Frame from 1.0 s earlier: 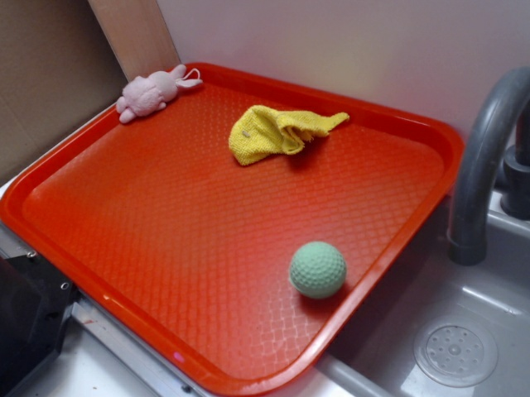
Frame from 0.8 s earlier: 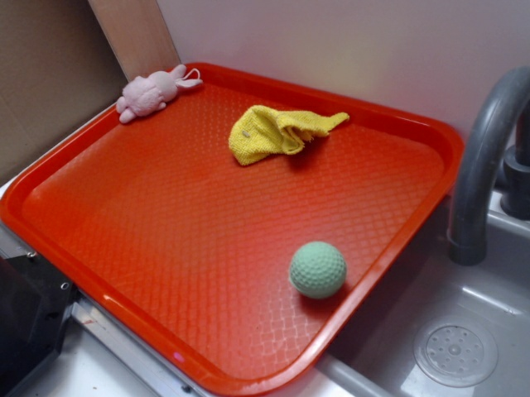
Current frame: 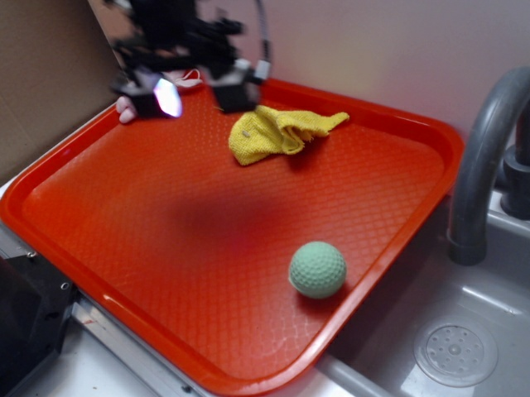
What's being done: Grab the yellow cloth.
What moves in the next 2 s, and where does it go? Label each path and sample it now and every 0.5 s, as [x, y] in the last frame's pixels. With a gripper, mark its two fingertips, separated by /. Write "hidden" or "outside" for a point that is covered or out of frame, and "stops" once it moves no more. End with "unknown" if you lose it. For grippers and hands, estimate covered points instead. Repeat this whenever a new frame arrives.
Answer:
yellow cloth: [277, 132] [289, 128] [288, 127] [242, 105] [175, 65]
robot's right gripper: [176, 115]/[238, 110] [280, 124]/[334, 116] [283, 116]/[310, 112] [244, 82]/[258, 79] outside

